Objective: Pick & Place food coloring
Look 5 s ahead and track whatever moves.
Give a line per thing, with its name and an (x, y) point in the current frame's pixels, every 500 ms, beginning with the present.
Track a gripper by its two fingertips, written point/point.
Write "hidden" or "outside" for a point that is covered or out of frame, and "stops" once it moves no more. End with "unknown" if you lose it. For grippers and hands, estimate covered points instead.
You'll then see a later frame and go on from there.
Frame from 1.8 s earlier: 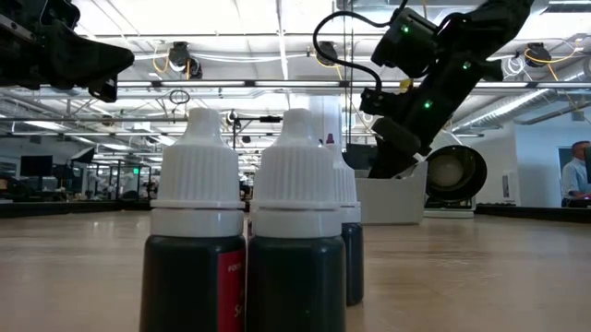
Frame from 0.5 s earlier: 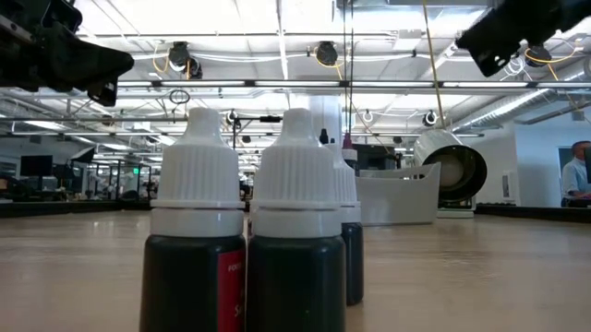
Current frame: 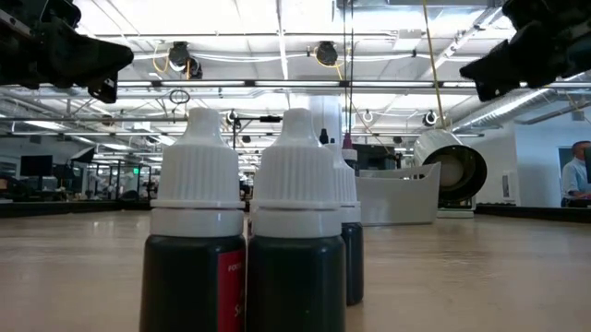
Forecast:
dark bottle with white cap: (334, 227) (334, 227) (334, 227) (334, 227) (334, 227) (334, 227) (334, 227) (339, 228) (341, 228) (341, 228) (362, 229)
robot's left gripper: (134, 55)/(131, 52) (138, 82)/(137, 81) (138, 43)/(136, 41) (275, 43)/(270, 38) (337, 117)/(315, 108) (305, 165)/(235, 170) (306, 192)/(236, 206) (314, 206)/(243, 223) (313, 206)/(234, 223) (315, 205)/(236, 223) (341, 197)/(266, 215)
robot's right gripper: (466, 69)/(466, 69) (495, 40)/(495, 40) (489, 30)/(489, 30) (491, 35)/(491, 35) (491, 41)/(491, 41) stops

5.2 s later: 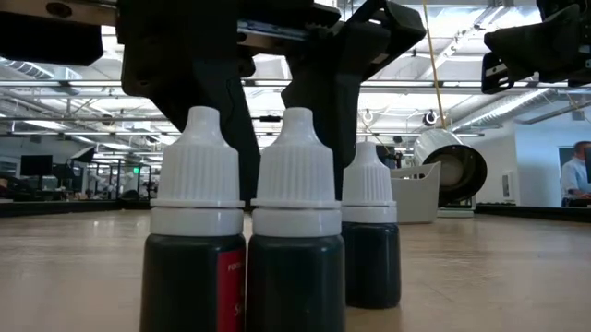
red-orange food coloring bottle: hidden hidden hidden (359, 90) hidden hidden hidden hidden (148, 209) (142, 209) (143, 209)
robot's left gripper: (335, 199)/(260, 217) (332, 199)/(270, 215) (315, 202)/(296, 208) (405, 24)/(395, 25) outside outside (343, 39)/(343, 39) (297, 32)/(297, 32) (277, 137)/(277, 137) (273, 184)/(273, 184) (286, 179)/(286, 179)
robot's right gripper: (491, 45)/(491, 45) (491, 47)/(491, 47) (491, 49)/(491, 49) (491, 49)/(491, 49) (491, 49)/(491, 49) (491, 47)/(491, 47) (475, 78)/(475, 78) (457, 135)/(457, 135) (465, 181)/(465, 181) (446, 186)/(446, 186) (428, 182)/(428, 182)

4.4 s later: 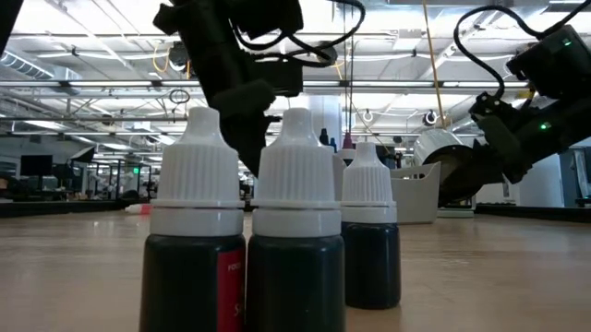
white plastic basket: (383, 195) (374, 194) (366, 194) stops
robot's left gripper: (271, 183)/(271, 183) (285, 179)/(286, 179) (282, 181)/(283, 181) (273, 185)/(273, 185) (252, 148)/(252, 148) (163, 130)/(163, 130) (144, 180)/(150, 181) (141, 188)/(149, 191) (133, 212)/(140, 216) (135, 221)/(138, 223) (140, 221)/(140, 221)
robot's right gripper: (450, 187)/(450, 187) (430, 183)/(430, 183) (416, 183)/(416, 183) (407, 188)/(407, 188) (417, 193)/(417, 193) stops

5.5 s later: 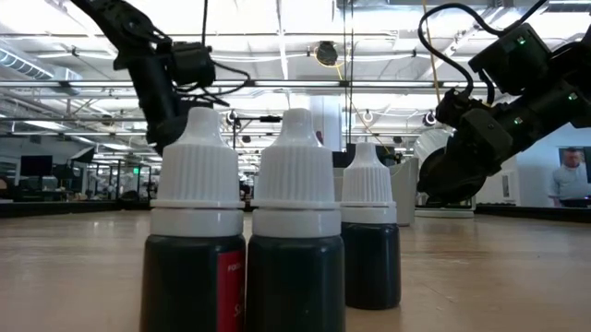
red-orange food coloring bottle: hidden hidden hidden hidden hidden hidden hidden (230, 132) (221, 95) (208, 65) (163, 97)
robot's left gripper: (186, 180)/(187, 181) (215, 187)/(218, 186) (227, 198)/(241, 199) (217, 213)/(231, 219) (211, 213)/(215, 220) (209, 217)/(210, 220) (214, 212)/(214, 214) (231, 140)/(232, 141) (227, 110)/(226, 110) (216, 64)/(212, 57) (163, 117)/(153, 109)
robot's right gripper: (420, 191)/(420, 191) (417, 187)/(417, 187) (415, 183)/(415, 183) (418, 188)/(418, 188) (418, 188)/(418, 188) (418, 188)/(418, 188) (418, 188)/(418, 188) (408, 171)/(408, 171) (412, 79)/(410, 81) (341, 67)/(334, 52) (260, 90)/(257, 56)

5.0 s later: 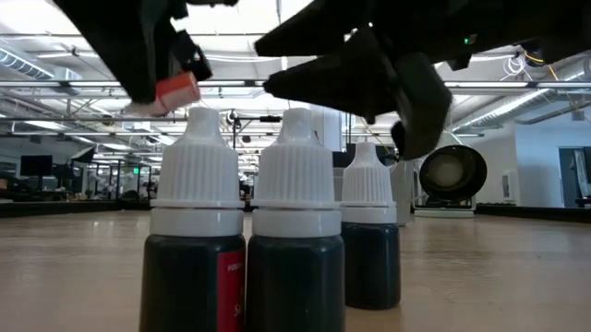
red-orange food coloring bottle: (163, 97) (195, 69) (215, 54) (222, 54) (225, 57) hidden hidden hidden hidden hidden hidden
robot's left gripper: (163, 117)/(153, 109) (196, 99)/(187, 88) (213, 80)/(203, 68) (225, 81)/(217, 70) (227, 81)/(218, 70) (243, 41)/(215, 13) outside outside outside outside outside
robot's right gripper: (260, 90)/(257, 56) (241, 83)/(236, 40) (236, 79)/(232, 37) (226, 75)/(225, 48) (228, 65)/(227, 57) (226, 28)/(226, 22) outside outside outside outside outside

